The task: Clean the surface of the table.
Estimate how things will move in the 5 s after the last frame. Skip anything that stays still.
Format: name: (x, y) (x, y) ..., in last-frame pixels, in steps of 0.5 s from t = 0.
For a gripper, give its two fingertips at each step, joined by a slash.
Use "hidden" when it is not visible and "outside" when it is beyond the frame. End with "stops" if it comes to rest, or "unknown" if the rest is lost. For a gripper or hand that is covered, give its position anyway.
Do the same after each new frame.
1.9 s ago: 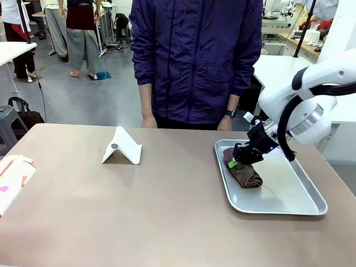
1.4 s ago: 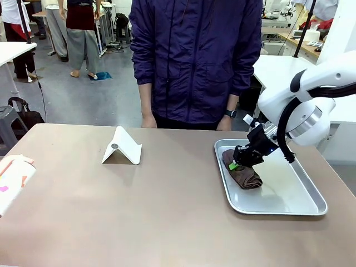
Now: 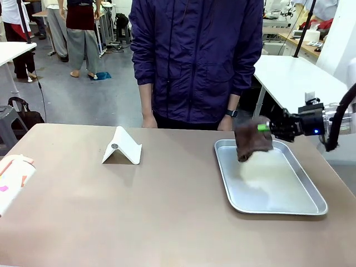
brown towel: (253, 139) (270, 135) (281, 132) (276, 133) (276, 132) (276, 132) (265, 128) (230, 123) (184, 137) (184, 149) (187, 155)
pink lint roller with black handle: (10, 180) (10, 180) (10, 180) (10, 180) (10, 180) (10, 180) (14, 174) (41, 150) (103, 107) (116, 112) (119, 121)
robot's left gripper: outside outside outside outside outside outside outside outside (91, 82)/(87, 87) (101, 101)/(97, 105) (106, 105)/(102, 110)
robot's right gripper: (259, 132)/(258, 131) (265, 113)/(266, 110) (288, 120)/(289, 117) (282, 121)/(283, 118) (282, 120)/(283, 118) (282, 120)/(283, 118) (279, 120)/(280, 118) (228, 110)/(228, 107) (177, 131)/(176, 129) (184, 138)/(183, 136) (186, 147)/(185, 145)

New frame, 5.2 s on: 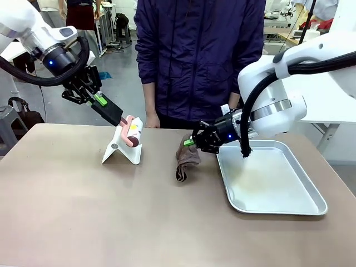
brown towel: (187, 156) (188, 158) (190, 164) (190, 167) (189, 168) (188, 168) (189, 169) (191, 169) (193, 169) stops
pink lint roller with black handle: (119, 121) (120, 123) (125, 130) (125, 136) (126, 139) stops
robot's left gripper: (106, 106)/(101, 110) (107, 108)/(103, 112) (114, 117)/(109, 120) (115, 120)/(111, 123) (117, 124)/(113, 127) (119, 123)/(110, 128) (120, 121)/(108, 129) (117, 112)/(97, 125) (108, 107)/(88, 121) (87, 108)/(68, 123) (51, 120)/(40, 139)
robot's right gripper: (186, 147)/(185, 145) (186, 150)/(185, 148) (192, 153)/(191, 152) (192, 159)/(191, 157) (191, 159)/(190, 158) (191, 161)/(189, 158) (197, 166)/(186, 151) (197, 168)/(185, 150) (200, 165)/(182, 151) (224, 153)/(201, 142) (242, 169)/(225, 149)

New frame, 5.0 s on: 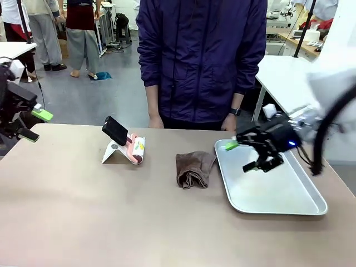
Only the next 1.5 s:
robot's left gripper: (51, 120)/(40, 139) (19, 100)/(32, 125) (12, 100)/(28, 124) (13, 100)/(29, 124)
robot's right gripper: (242, 169)/(225, 149) (280, 139)/(284, 108) (284, 141)/(289, 111) (284, 140)/(289, 110)

